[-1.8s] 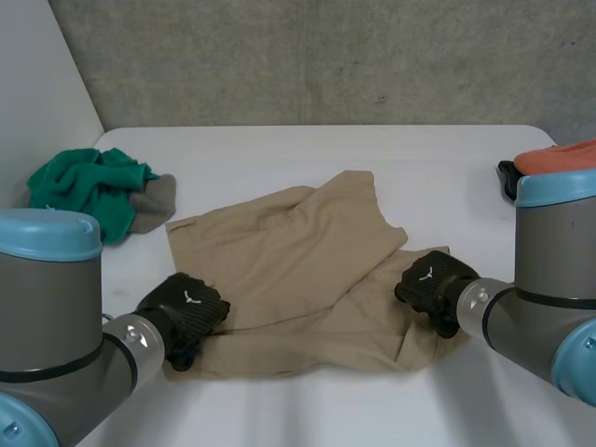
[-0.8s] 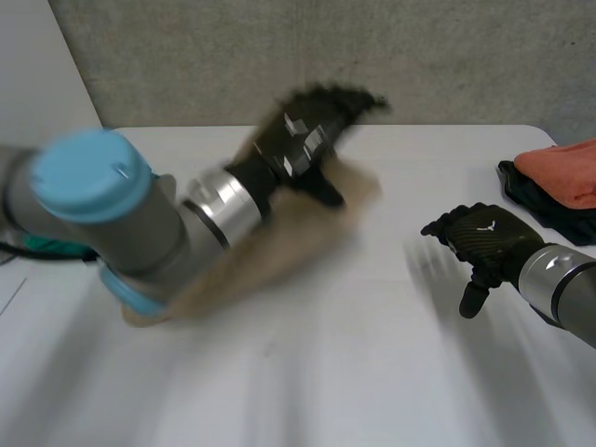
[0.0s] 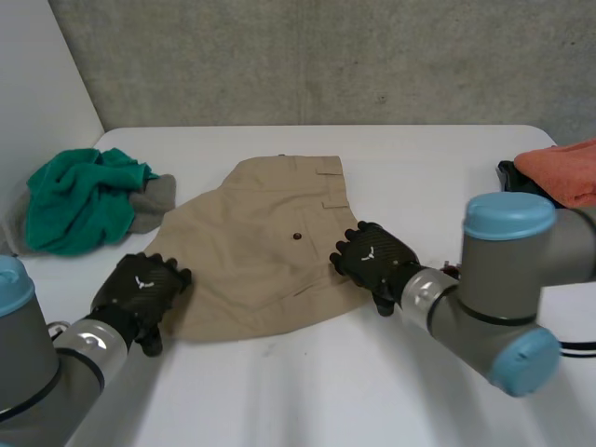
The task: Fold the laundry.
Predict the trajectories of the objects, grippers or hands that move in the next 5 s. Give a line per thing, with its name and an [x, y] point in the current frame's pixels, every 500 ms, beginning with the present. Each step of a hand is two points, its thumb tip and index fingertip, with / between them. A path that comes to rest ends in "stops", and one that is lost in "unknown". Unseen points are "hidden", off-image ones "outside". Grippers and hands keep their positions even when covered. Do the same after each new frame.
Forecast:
khaki shorts: [262, 256] [242, 169] [267, 178] [297, 253] [297, 272] [291, 275] [292, 275] [294, 275] [295, 271] [297, 266] [299, 262]
left black-gloved robot hand: [154, 353]/[188, 279] [105, 160]/[131, 120] [129, 68]/[143, 45] [179, 154]/[200, 80] [169, 212]/[193, 142] [144, 253]/[167, 205] [156, 258]/[179, 212] [168, 263]/[192, 219] [188, 292]/[215, 247] [209, 327]/[240, 279] [222, 339]/[255, 291]
right black-gloved robot hand: [386, 313]/[335, 266] [419, 160]/[390, 118] [434, 91]/[420, 57] [415, 194]/[386, 129] [411, 278]/[374, 211] [413, 346]/[372, 288] [422, 335]/[384, 284] [431, 324]/[396, 279] [437, 319]/[403, 275] [443, 315]/[408, 271] [447, 305]/[412, 261]

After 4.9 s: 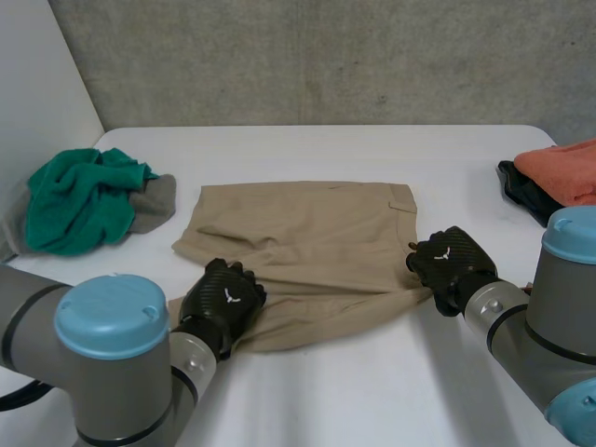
khaki shorts: [298, 263] [301, 259] [303, 142] [314, 202] [329, 299] [333, 317] [335, 317] [332, 318] [329, 320] [325, 321] [321, 320]
left black-gloved robot hand: [226, 355]/[260, 305] [207, 276]/[235, 237] outside [198, 280]/[220, 253] [191, 356]/[217, 334] [206, 338]/[231, 313] [226, 291]/[250, 262] [213, 290]/[239, 255] [200, 288]/[227, 248] [188, 288]/[217, 242] [180, 294]/[212, 239]
right black-gloved robot hand: [447, 313]/[412, 267] [448, 273]/[412, 235] [456, 99]/[435, 72] [444, 233]/[415, 198] [492, 362]/[445, 329] [494, 375]/[445, 339] [481, 367]/[432, 327] [478, 372]/[429, 333] [475, 378]/[427, 338] [472, 380]/[424, 340] [469, 368]/[421, 328]

